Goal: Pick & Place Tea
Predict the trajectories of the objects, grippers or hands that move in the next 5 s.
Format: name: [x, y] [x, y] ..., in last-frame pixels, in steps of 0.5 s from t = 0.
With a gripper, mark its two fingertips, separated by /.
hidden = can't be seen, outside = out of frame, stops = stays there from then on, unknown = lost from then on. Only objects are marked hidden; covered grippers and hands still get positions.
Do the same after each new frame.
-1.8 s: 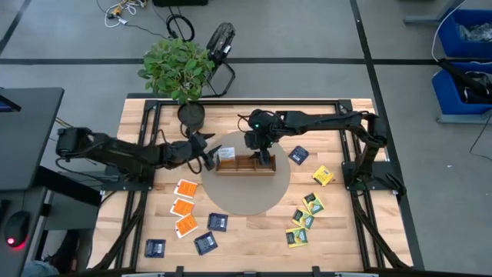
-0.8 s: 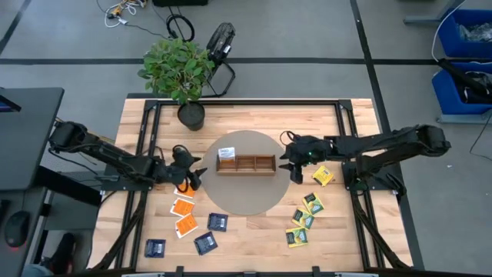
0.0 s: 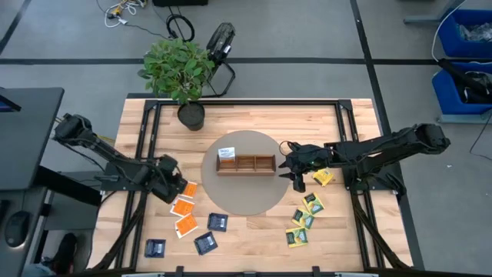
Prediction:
orange tea packet: [186, 189] [186, 189] [186, 189] [188, 187] [190, 186] [192, 185] [200, 179] [216, 179] [229, 182] [236, 185] [240, 188]
robot's left gripper: [173, 170]/[181, 175] [177, 178]/[184, 182] [176, 180]/[184, 184] [180, 183]/[188, 188] [184, 184]/[185, 184] [188, 179]/[188, 179] [200, 171]/[200, 171] [216, 171]/[216, 171] [235, 181]/[235, 181] [238, 179]/[238, 179] [244, 183]/[244, 183]
robot's right gripper: [279, 176]/[279, 167] [277, 175]/[277, 167] [277, 176]/[277, 167] [277, 176]/[277, 167] [277, 176]/[277, 167] [276, 175]/[275, 166] [270, 172]/[270, 163] [263, 159]/[262, 150] [254, 158]/[252, 149] [247, 159]/[244, 151] [247, 163]/[241, 155]

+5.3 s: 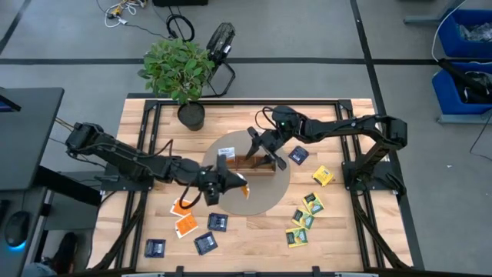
robot's right gripper: [250, 168]/[244, 160] [255, 173]/[247, 166] [250, 173]/[242, 166] [255, 178]/[247, 172] [257, 180]/[249, 176] [252, 177]/[248, 174] [252, 180]/[240, 171] [251, 188]/[239, 180] [255, 191]/[244, 185] [246, 184]/[238, 176] [249, 186]/[240, 179]

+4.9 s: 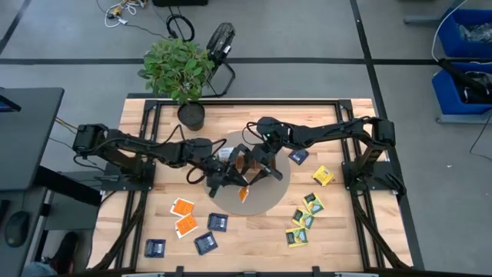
orange tea packet: [244, 191] [244, 191] [243, 190] [242, 182] [234, 162] [228, 152] [228, 147] [226, 150] [225, 151] [225, 153] [226, 155]
robot's left gripper: [247, 185]/[247, 185] [247, 185]/[247, 185] [248, 183]/[248, 183] [250, 171]/[248, 175] [241, 157]/[240, 164] [231, 163]/[231, 169] [219, 165]/[219, 171] [210, 163]/[211, 169] [209, 167]/[209, 173] stops
robot's right gripper: [249, 186]/[240, 178] [249, 185]/[242, 180] [246, 183]/[246, 183] [245, 178]/[245, 178] [240, 160]/[240, 160] [236, 148]/[236, 148] [233, 146]/[233, 146] [229, 152]/[229, 152] [230, 151]/[230, 151] [232, 154]/[232, 154] [230, 156]/[230, 156]

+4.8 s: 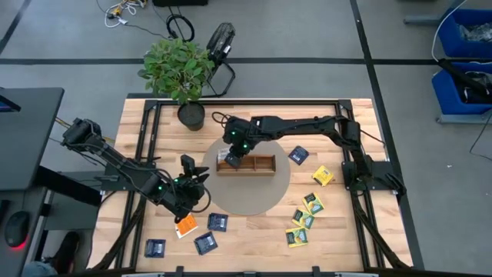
robot's left gripper: [209, 168]/[209, 174] [209, 168]/[209, 174] [209, 169]/[209, 175] [209, 170]/[209, 176] [209, 170]/[209, 176] [201, 168]/[202, 174] [183, 178]/[184, 184] [173, 195]/[176, 198] [167, 201]/[174, 207] [173, 204]/[179, 212] [174, 206]/[179, 210]
robot's right gripper: [230, 156]/[230, 156] [231, 156]/[231, 156] [231, 157]/[231, 157] [230, 159]/[232, 157] [231, 154]/[234, 148] [240, 143]/[242, 136] [255, 160]/[256, 154] [259, 168]/[259, 163] stops

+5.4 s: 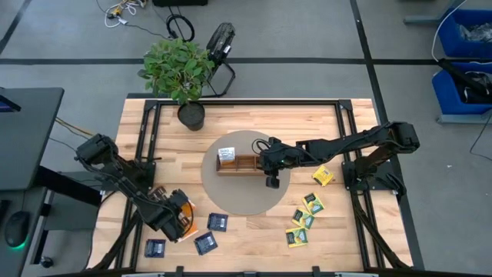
orange tea packet: [183, 205] [188, 191] [206, 184] [213, 185] [229, 192] [241, 199] [247, 205] [248, 206] [249, 206] [249, 203] [243, 183]
robot's left gripper: [175, 204]/[176, 204] [182, 189]/[182, 189] [201, 177]/[201, 177] [205, 174]/[205, 174] [221, 182]/[221, 182] [239, 186]/[239, 186] [245, 194]/[245, 194] [247, 195]/[247, 195] [248, 195]/[248, 195] [248, 194]/[248, 195] [232, 169]/[231, 171]
robot's right gripper: [257, 168]/[257, 162] [257, 168]/[257, 162] [249, 171]/[248, 165] [240, 174]/[238, 168] [238, 174]/[235, 168] [255, 189]/[250, 185] [256, 195]/[249, 189] [255, 202]/[248, 196] [255, 202]/[251, 200] [252, 199]/[252, 199] [249, 187]/[248, 187]

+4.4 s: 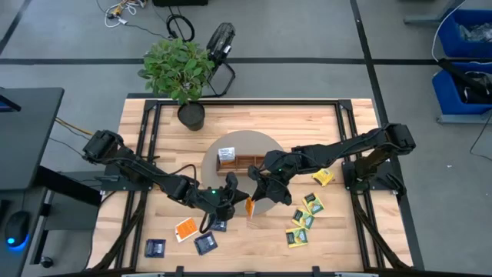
orange tea packet: [250, 207] [245, 187] [238, 171] [231, 160] [228, 158] [228, 160] [228, 162] stops
robot's left gripper: [248, 195]/[248, 195] [236, 173]/[236, 175] [222, 178]/[222, 179] [216, 191]/[217, 192] [216, 192]/[216, 194] [216, 192]/[217, 194] [216, 193]/[217, 195] [216, 193]/[217, 195] [216, 193]/[217, 195] [212, 193]/[212, 196] [201, 189]/[201, 191]
robot's right gripper: [253, 201]/[252, 201] [249, 190]/[249, 190] [241, 158]/[241, 158] [237, 156]/[237, 156] [234, 155]/[234, 155] [235, 157]/[235, 157] [236, 159]/[236, 159] [233, 163]/[232, 160] [243, 167]/[241, 163] [255, 175]/[255, 174] [274, 169]/[274, 168]

